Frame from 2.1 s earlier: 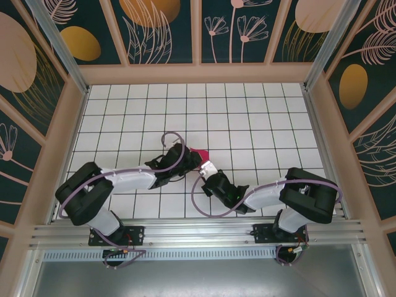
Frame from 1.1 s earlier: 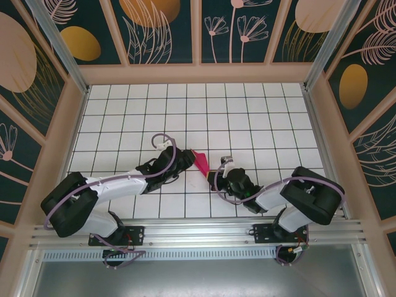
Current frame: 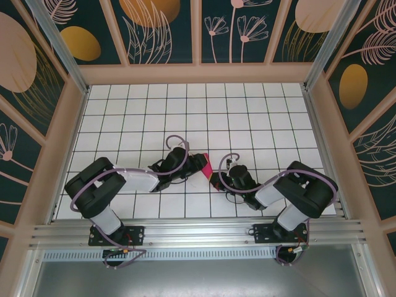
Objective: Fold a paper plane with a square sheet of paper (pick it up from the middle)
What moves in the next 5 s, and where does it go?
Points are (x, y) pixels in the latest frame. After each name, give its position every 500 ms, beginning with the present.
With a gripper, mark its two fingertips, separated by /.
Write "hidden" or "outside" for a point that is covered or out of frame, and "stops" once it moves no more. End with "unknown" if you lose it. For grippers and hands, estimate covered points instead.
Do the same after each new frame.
robot's left gripper: (200, 163)/(206, 160) (206, 163)/(212, 160) (207, 162)/(213, 158) (199, 155)/(206, 151) (201, 160)/(207, 157) (207, 161)/(214, 158) (210, 163)/(216, 160) (210, 165)/(217, 161) stops
robot's right gripper: (211, 176)/(211, 176) (211, 176)/(211, 177) (210, 177)/(211, 178) (210, 174)/(211, 174) (211, 175)/(211, 176) (212, 176)/(212, 177) (212, 176)/(212, 176) (212, 177)/(212, 178) (214, 179)/(216, 181) (216, 182)/(216, 183) (216, 184)/(220, 185)

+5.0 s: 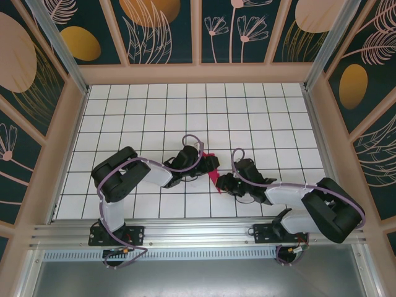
robot's right gripper: (216, 184)/(220, 185) (218, 185)/(219, 185) (218, 186)/(222, 187) (218, 186)/(221, 187) (218, 186)/(221, 187) (216, 176)/(218, 177) (216, 180)/(216, 180) (218, 184)/(219, 184) (215, 180)/(216, 181) (217, 188)/(218, 189) (218, 190)/(219, 191)

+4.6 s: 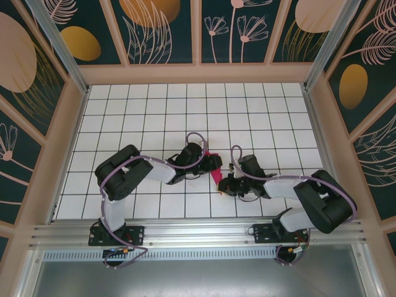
robot's left gripper: (216, 165)/(222, 162) (216, 165)/(222, 162) (216, 165)/(222, 162) (216, 165)/(223, 162) (216, 161)/(224, 159) (215, 163)/(220, 162) (214, 164)/(218, 163) (212, 161)/(216, 160) (207, 157)/(212, 156) (202, 152)/(206, 151) (193, 147)/(198, 145)
robot's right gripper: (217, 189)/(218, 189) (219, 191)/(220, 191) (215, 178)/(216, 179) (220, 180)/(220, 180) stops

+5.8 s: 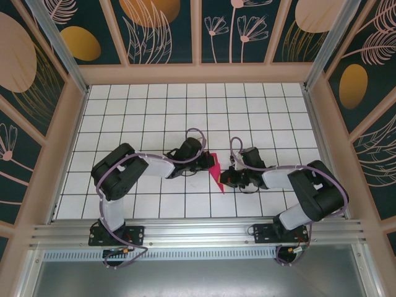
robot's left gripper: (213, 161)/(214, 161) (211, 161)/(211, 160) (208, 159)/(209, 159) (203, 154)/(204, 154) (196, 147)/(197, 147) (209, 147)/(210, 147) (218, 166)/(218, 165) stops

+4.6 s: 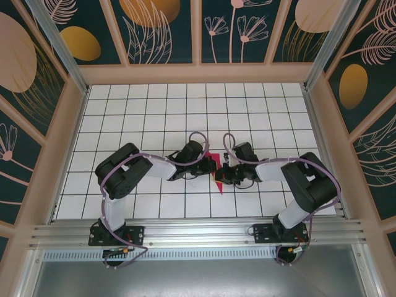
robot's left gripper: (216, 167)/(216, 167) (215, 167)/(216, 167) (215, 167)/(216, 167) (215, 167)/(216, 167) (215, 167)/(216, 167) (215, 167)/(216, 167) (216, 167)/(216, 166) (216, 166)/(216, 166) (200, 157)/(211, 155) (204, 157)/(219, 156) (199, 161)/(210, 160)
robot's right gripper: (214, 179)/(215, 179) (217, 183)/(217, 183) (220, 190)/(221, 191) (215, 185)/(215, 186) (217, 190)/(218, 190) (220, 193)/(220, 193) (215, 183)/(215, 183) (222, 195)/(223, 195) (232, 172)/(236, 173) (232, 165)/(237, 168) (232, 164)/(237, 167)

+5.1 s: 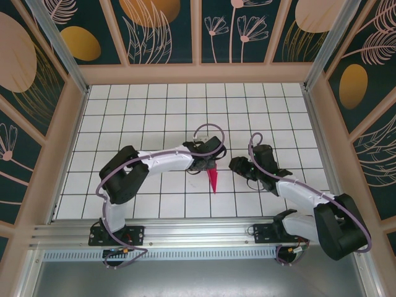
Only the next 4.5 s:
robot's left gripper: (199, 161)/(208, 161) (199, 164)/(200, 164) (199, 162)/(200, 162) (199, 162)/(200, 162) (199, 162)/(200, 162) (200, 162)/(200, 162) (200, 162)/(200, 162) (199, 161)/(202, 161) (181, 152)/(191, 149) (170, 155)/(179, 151)
robot's right gripper: (230, 163)/(236, 166) (220, 168)/(227, 171) (212, 171)/(219, 173) (210, 173)/(217, 175) (207, 176)/(214, 177) (206, 173)/(212, 173) (206, 174)/(210, 175) (208, 173)/(209, 173) (211, 161)/(213, 161) (208, 165)/(210, 165)

